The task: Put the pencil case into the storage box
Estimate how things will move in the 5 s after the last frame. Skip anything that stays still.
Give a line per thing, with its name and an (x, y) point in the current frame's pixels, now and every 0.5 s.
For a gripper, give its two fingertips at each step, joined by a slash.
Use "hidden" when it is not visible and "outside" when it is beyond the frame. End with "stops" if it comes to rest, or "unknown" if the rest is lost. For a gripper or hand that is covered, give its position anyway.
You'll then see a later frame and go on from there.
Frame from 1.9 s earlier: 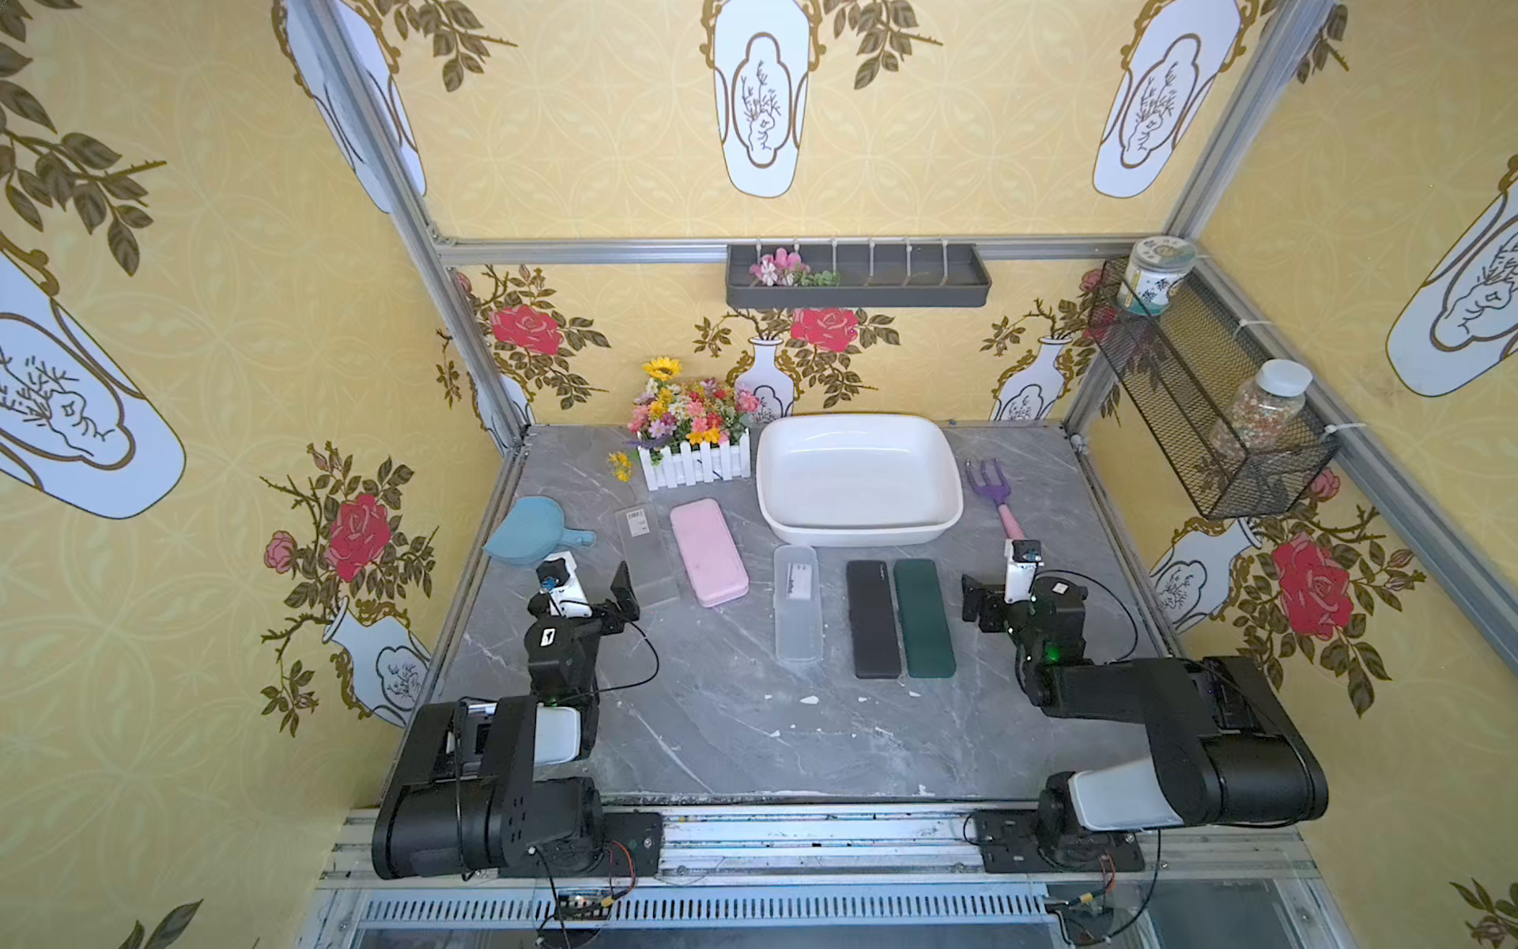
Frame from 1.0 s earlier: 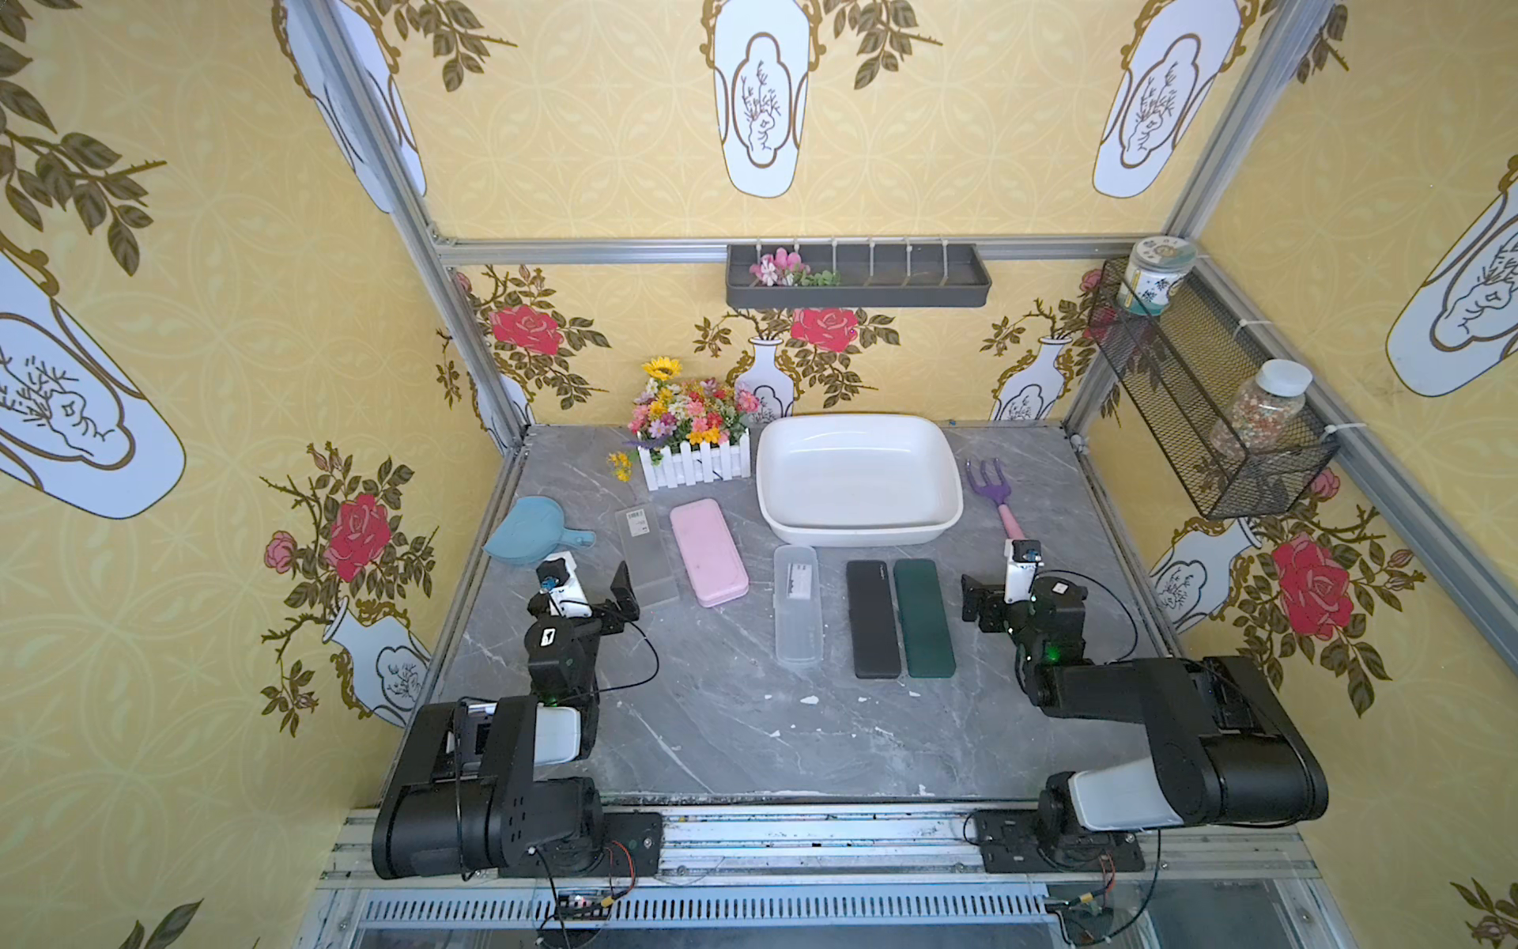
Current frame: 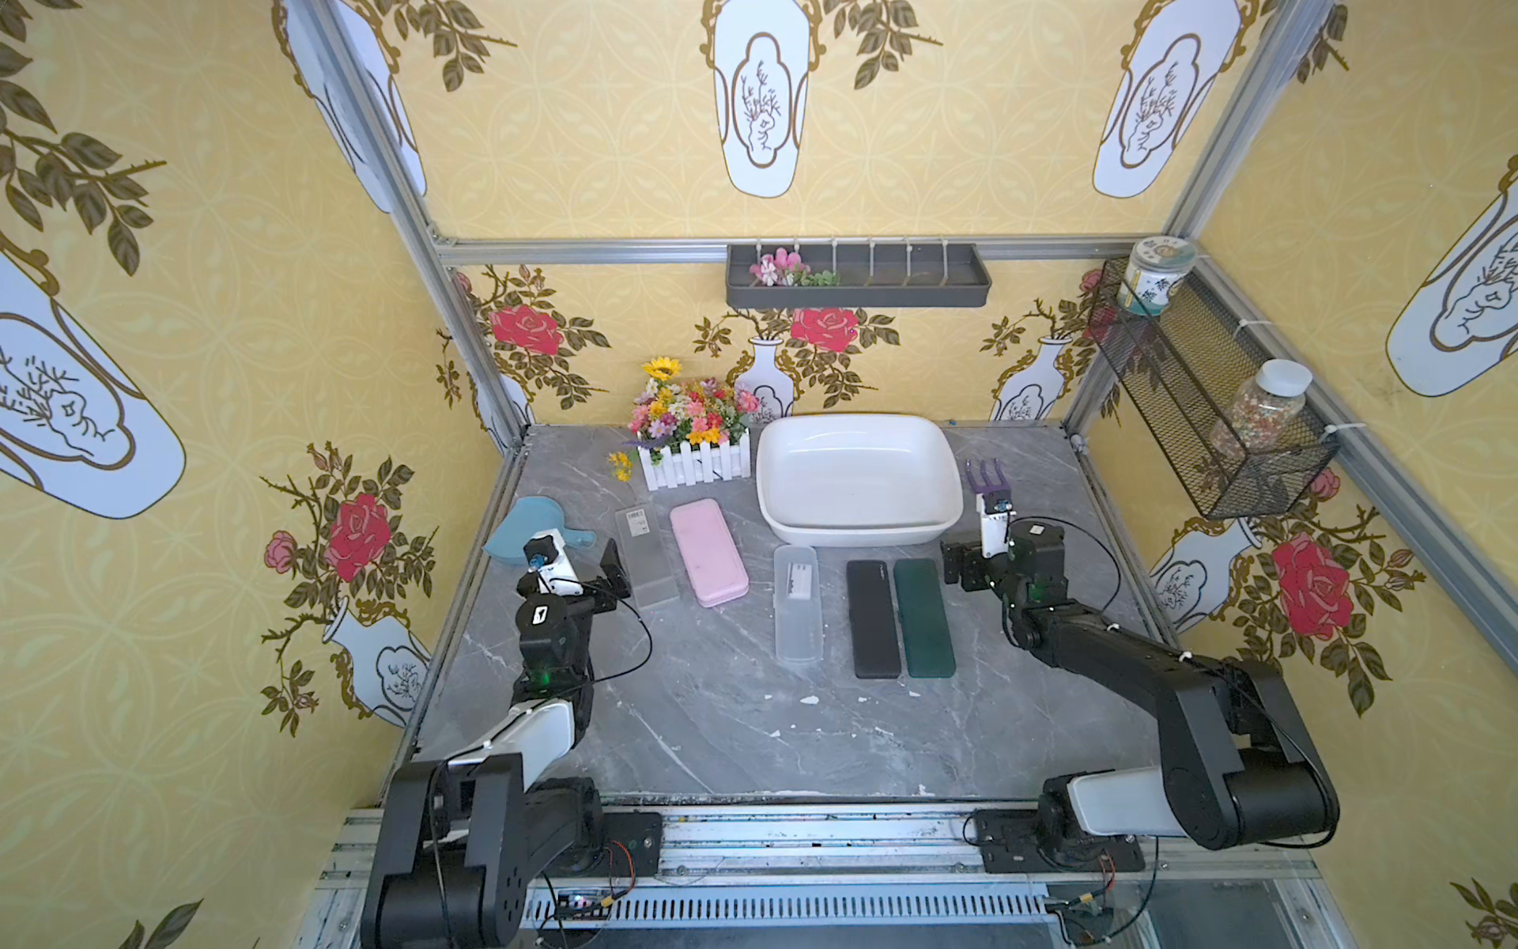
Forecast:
robot's left gripper: (554, 553)/(613, 542) (603, 504)/(656, 487) (672, 514)/(709, 489) (707, 502)/(745, 482) (729, 493)/(764, 477) (744, 487)/(775, 474) (759, 507)/(786, 497) (767, 512)/(778, 507) (766, 523)/(777, 518) (751, 519)/(793, 500) (740, 572)/(787, 559)
robot's right gripper: (942, 542)/(995, 535) (910, 506)/(961, 495) (859, 535)/(903, 526) (918, 497)/(970, 500) (942, 508)/(994, 514) (949, 507)/(997, 517) (913, 509)/(958, 517) (902, 529)/(948, 534) (904, 532)/(951, 536) (911, 517)/(960, 520) (837, 580)/(883, 571)

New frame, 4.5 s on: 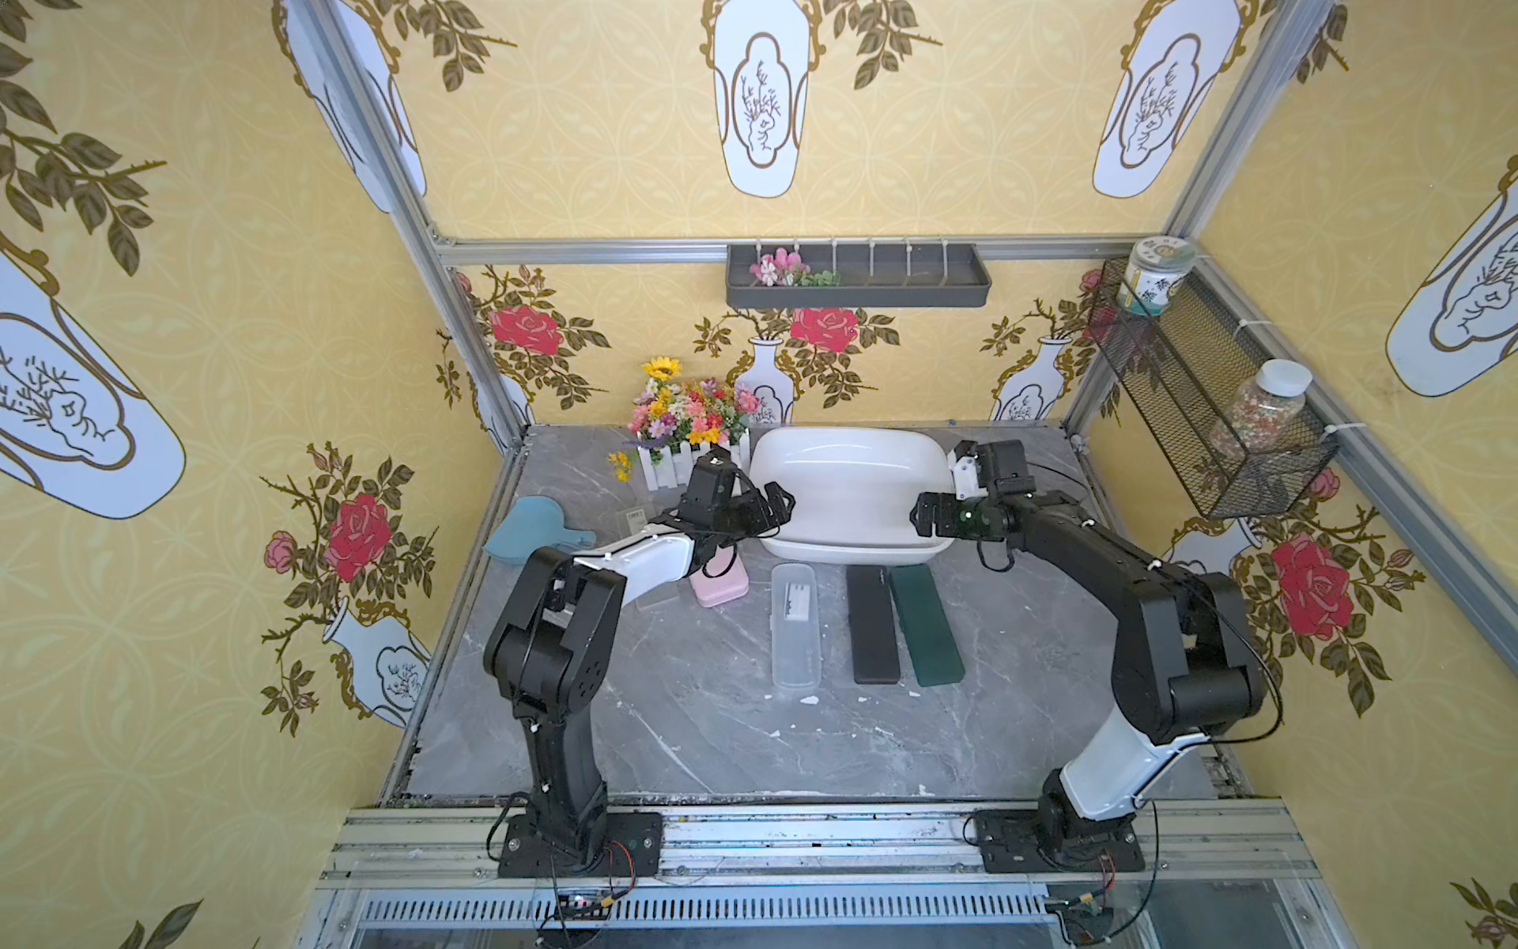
robot's left gripper: (751, 519)/(793, 500) (740, 572)/(788, 560) (730, 618)/(775, 600) (729, 627)/(772, 606) (722, 616)/(764, 596) (725, 612)/(767, 593) (706, 610)/(752, 591) (689, 616)/(736, 596) (671, 620)/(718, 599) (665, 626)/(712, 604) (661, 629)/(708, 607)
robot's right gripper: (911, 517)/(960, 520) (837, 580)/(883, 571) (772, 631)/(816, 615) (769, 634)/(815, 617) (758, 629)/(804, 611) (753, 626)/(801, 607) (750, 623)/(792, 606) (745, 620)/(787, 604) (742, 622)/(784, 606) (752, 640)/(794, 619) (755, 640)/(797, 618)

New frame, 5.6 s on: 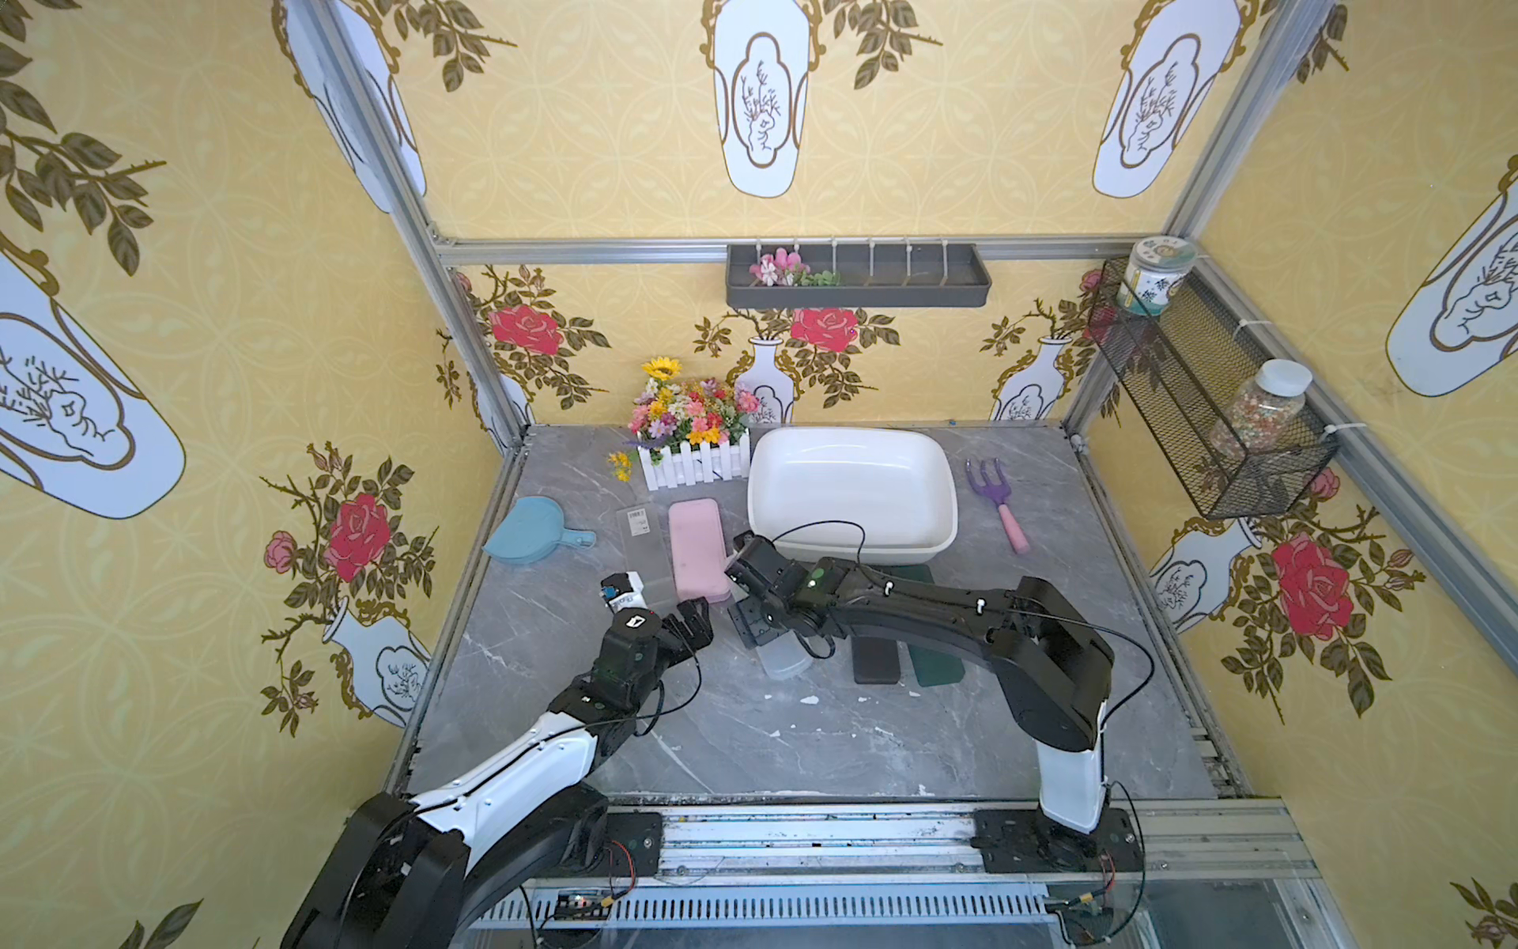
translucent pencil case: (766, 617) (791, 546) (814, 494) (810, 488) (804, 493) stops
robot's left gripper: (657, 625)/(704, 602) (648, 623)/(696, 597) (650, 619)/(697, 593) (650, 618)/(697, 593) (653, 616)/(701, 593) (657, 615)/(704, 593) (656, 600)/(704, 579) (649, 591)/(698, 569) (656, 605)/(703, 582) stops
robot's right gripper: (742, 621)/(784, 598) (765, 546)/(808, 530) (795, 485)/(836, 478) (789, 489)/(828, 483) (782, 492)/(821, 490) (776, 506)/(816, 505) (776, 496)/(824, 496) (819, 502)/(874, 495) (852, 619)/(909, 609) (838, 640)/(894, 634) (830, 624)/(885, 621)

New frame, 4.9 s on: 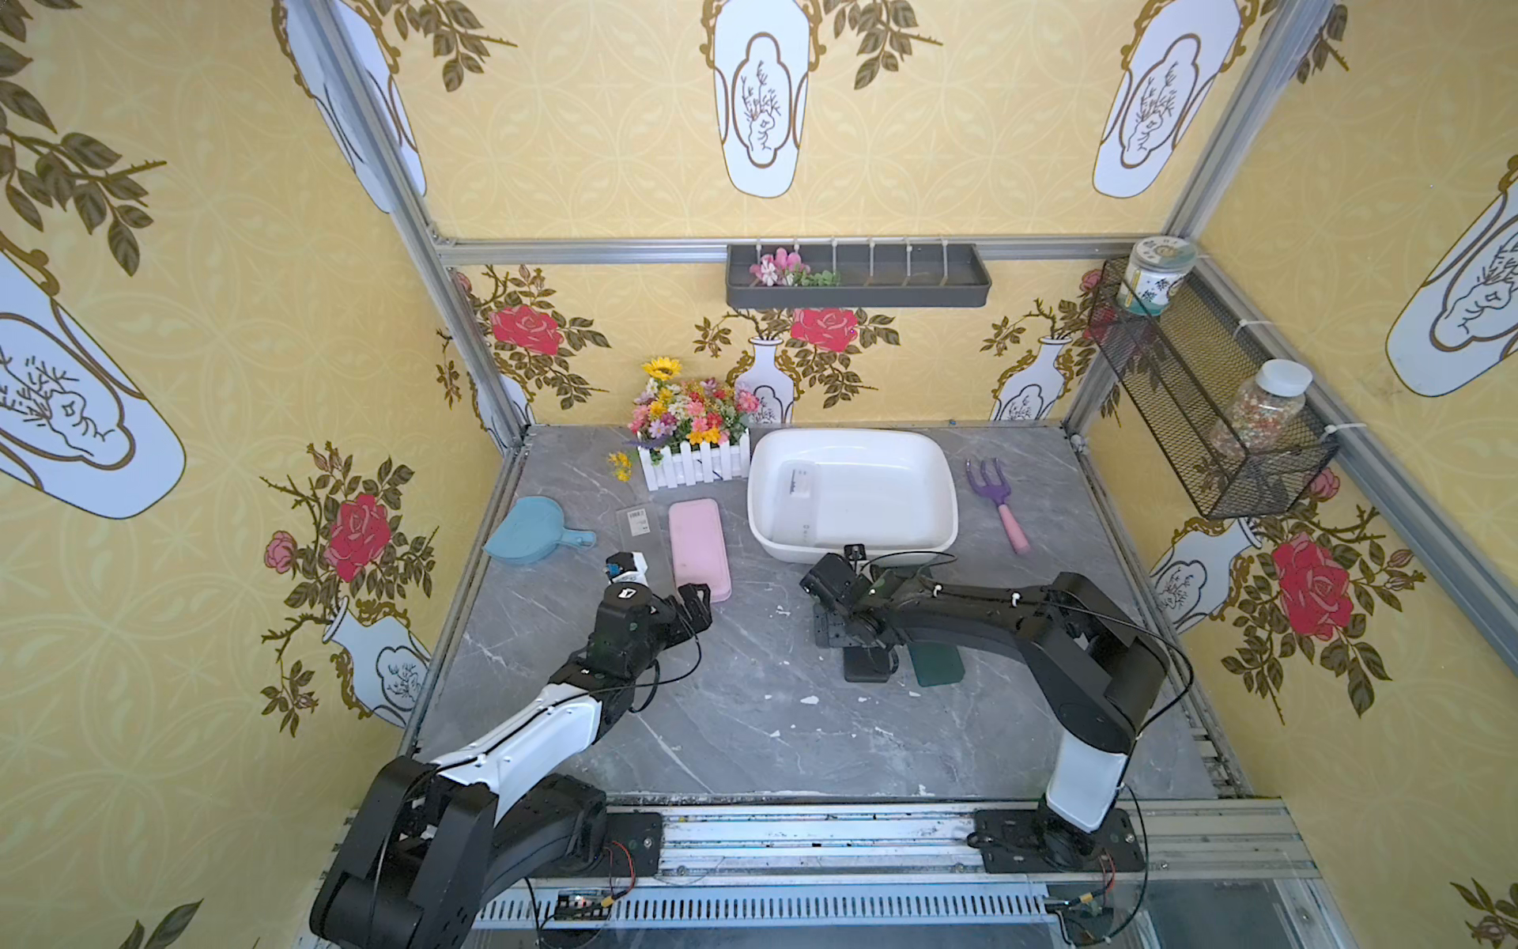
black pencil case: (861, 622) (855, 622) (858, 625) (838, 621) (831, 579) (853, 511) (847, 488) (844, 500) stops
robot's left gripper: (659, 609)/(707, 589) (659, 612)/(707, 592) (659, 612)/(707, 592) (659, 612)/(707, 592) (655, 610)/(704, 590) (652, 609)/(700, 588) (651, 605)/(700, 585) (652, 603)/(702, 583) (650, 599)/(699, 579) (655, 583)/(704, 564) (724, 567)/(771, 562)
robot's right gripper: (830, 627)/(885, 623) (831, 623)/(874, 622) (834, 625)/(876, 623) (812, 626)/(856, 617) (798, 585)/(843, 574) (834, 499)/(876, 496) (822, 482)/(860, 481) (824, 500)/(862, 499) (823, 479)/(872, 479) (865, 507)/(921, 503) (889, 552)/(945, 551)

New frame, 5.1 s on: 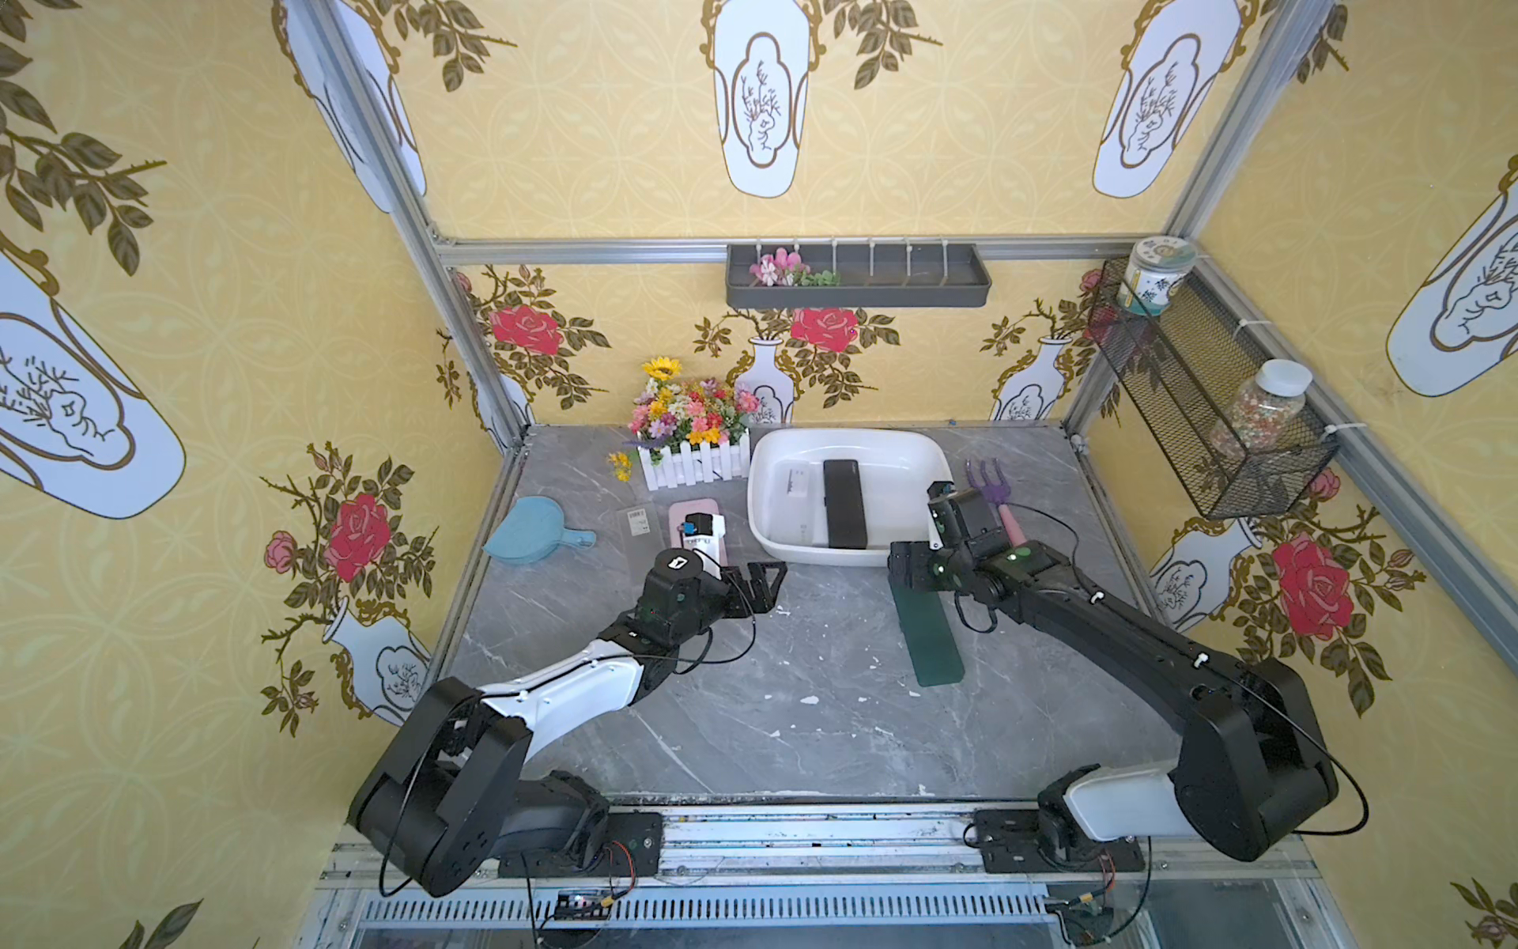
dark green pencil case: (925, 624) (925, 624) (925, 624) (925, 624) (925, 627) (927, 633) (918, 617) (916, 555) (910, 502) (898, 481) (894, 490)
robot's left gripper: (741, 571)/(786, 568) (806, 579)/(844, 593) (819, 602)/(862, 625) (823, 609)/(866, 635) (822, 612)/(866, 638) (819, 615)/(862, 641) (816, 618)/(859, 645) (811, 623)/(855, 649) (806, 622)/(850, 649) (805, 621)/(849, 647) (754, 578)/(806, 595)
robot's right gripper: (890, 563)/(946, 562) (901, 603)/(957, 604) (902, 611)/(958, 612) (896, 621)/(952, 623) (898, 617)/(942, 619) (899, 624)/(942, 626) (890, 607)/(934, 607) (888, 545)/(933, 545) (884, 493)/(924, 494) (876, 468)/(915, 470) (874, 478)/(911, 478)

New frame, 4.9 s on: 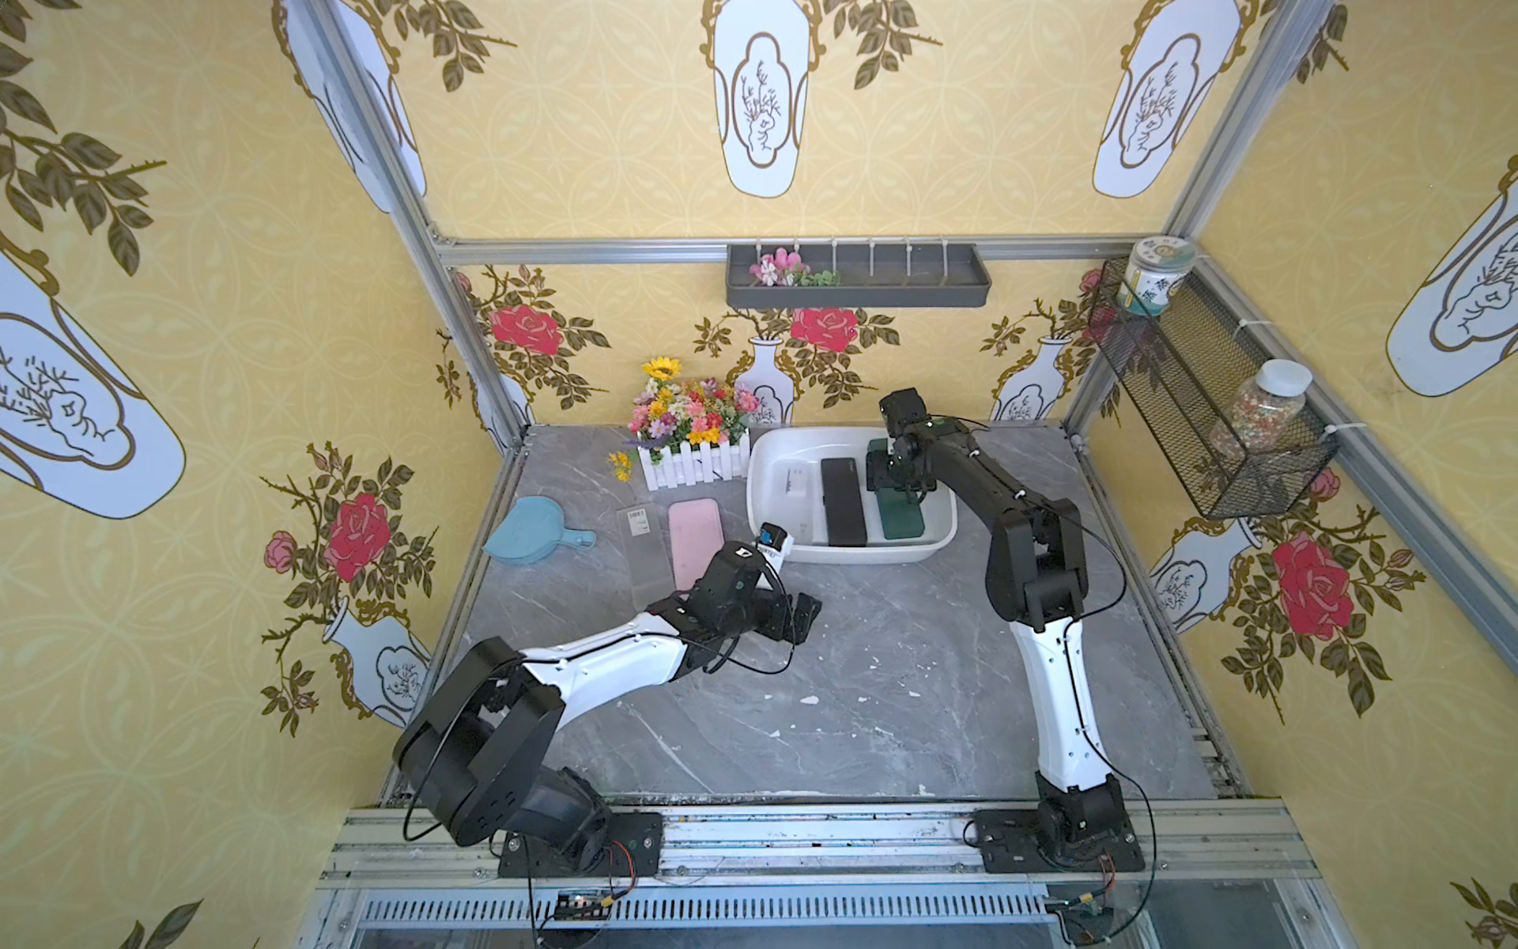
robot's left gripper: (769, 586)/(819, 607) (714, 570)/(770, 579) (701, 567)/(758, 571) (622, 575)/(675, 547) (590, 600)/(635, 559) (586, 620)/(631, 578) (605, 569)/(652, 536) (619, 545)/(668, 521) (618, 558)/(665, 537) (616, 560)/(657, 542) (617, 562)/(655, 545)
robot's right gripper: (875, 480)/(912, 481) (874, 480)/(918, 480) (878, 474)/(927, 473) (780, 494)/(831, 481) (700, 539)/(752, 524) (685, 574)/(736, 558) (690, 575)/(741, 560) (701, 587)/(752, 573) (709, 595)/(760, 580) stops

